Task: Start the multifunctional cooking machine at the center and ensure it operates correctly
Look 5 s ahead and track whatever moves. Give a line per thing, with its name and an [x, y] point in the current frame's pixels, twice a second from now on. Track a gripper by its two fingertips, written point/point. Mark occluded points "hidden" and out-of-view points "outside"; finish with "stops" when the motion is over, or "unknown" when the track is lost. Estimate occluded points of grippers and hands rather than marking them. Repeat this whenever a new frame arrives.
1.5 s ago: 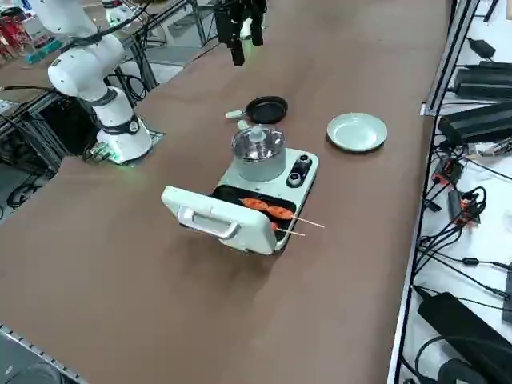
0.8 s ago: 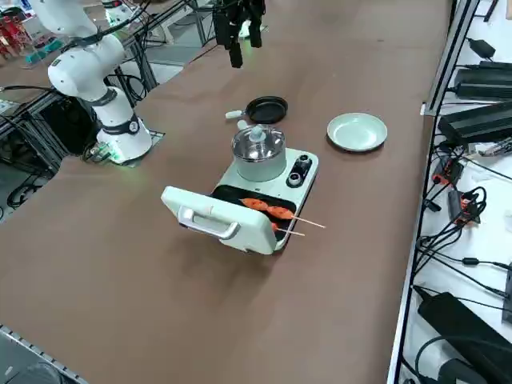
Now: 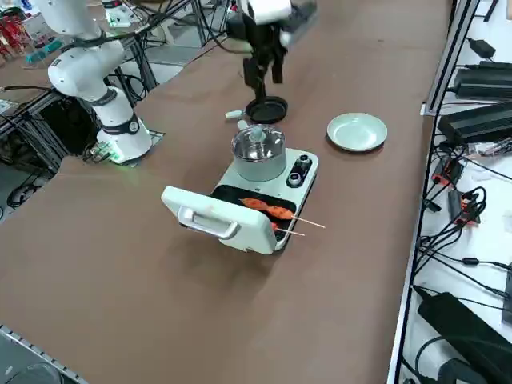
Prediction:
gripper: [260, 101]/[277, 82] [288, 129]/[300, 110] [299, 135]/[307, 117] [302, 155]/[310, 138] [303, 162]/[309, 148] [302, 163]/[308, 150] [302, 165]/[307, 152] [303, 168]/[308, 155] stops

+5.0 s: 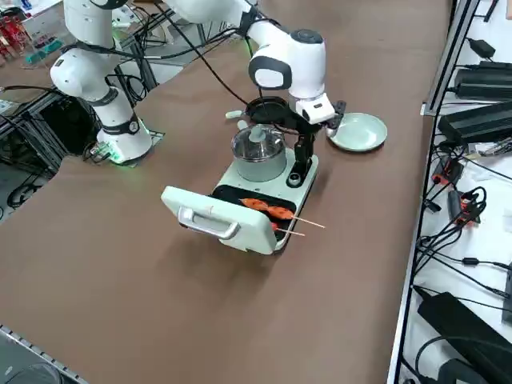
gripper: [304, 168]/[309, 156] [304, 169]/[309, 158] [305, 167]/[308, 159] [305, 167]/[308, 159] [307, 167]/[306, 158] [308, 166]/[305, 158] [310, 166]/[303, 158] [312, 166]/[303, 160] [312, 167]/[304, 159] [327, 160]/[311, 145] [330, 139]/[318, 119]

